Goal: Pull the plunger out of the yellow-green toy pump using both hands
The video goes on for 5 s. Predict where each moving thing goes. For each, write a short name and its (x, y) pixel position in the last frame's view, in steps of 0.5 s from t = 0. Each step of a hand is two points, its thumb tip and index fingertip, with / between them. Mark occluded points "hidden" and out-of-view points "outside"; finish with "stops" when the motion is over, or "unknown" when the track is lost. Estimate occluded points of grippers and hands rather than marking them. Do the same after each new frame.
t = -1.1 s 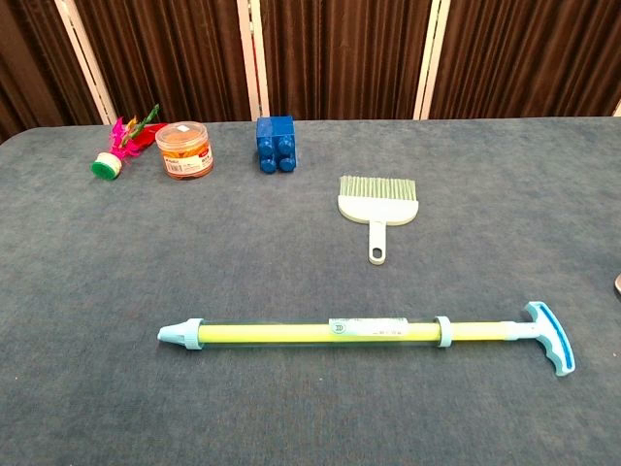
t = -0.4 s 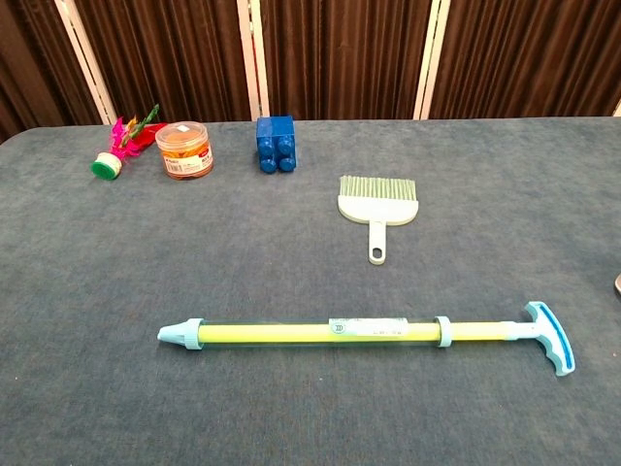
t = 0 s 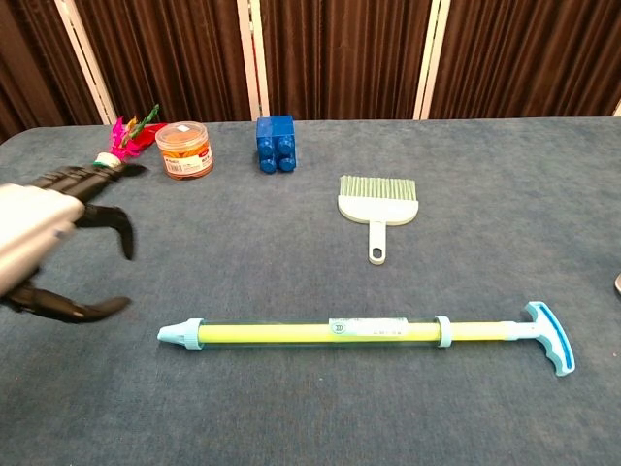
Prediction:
yellow-green toy pump: (369, 332) (369, 332) (369, 332) (358, 318) (353, 311) (368, 315) (372, 317) (367, 316) (365, 315) (371, 315) (385, 317)
left robot hand: (129, 301)/(129, 258) (248, 352)/(255, 303) (254, 354)/(254, 319) (250, 344)/(249, 313) (250, 338)/(248, 308) (264, 341)/(262, 310) (267, 338)/(264, 306) (261, 335)/(259, 304) (260, 332)/(258, 302) (267, 334)/(264, 303) (278, 333)/(276, 302)
right robot hand: outside outside outside outside outside (577, 346)/(546, 270) (548, 341)/(525, 279) (546, 355)/(533, 303) (538, 349)/(532, 303) (535, 341)/(522, 287) (522, 353)/(519, 308)

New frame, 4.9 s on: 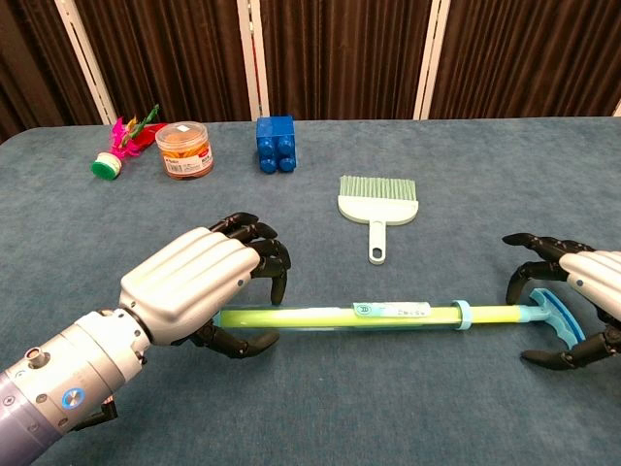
yellow-green toy pump: (383, 317) (393, 320) (407, 294) (425, 251) (431, 240) (439, 236) (446, 237) (443, 244) (434, 251) (446, 266) (454, 324)
left robot hand: (278, 334)/(277, 304) (278, 327)/(276, 295) (263, 314)/(261, 282) (222, 279)/(221, 243) (191, 280)/(191, 241) (181, 286)/(182, 245) (170, 300)/(173, 254) (158, 309)/(171, 249) (180, 283)/(211, 202) (179, 270)/(212, 132) (131, 288)/(165, 139)
right robot hand: (521, 355)/(510, 304) (524, 346)/(553, 323) (580, 304)/(597, 283) outside outside outside outside outside outside outside outside

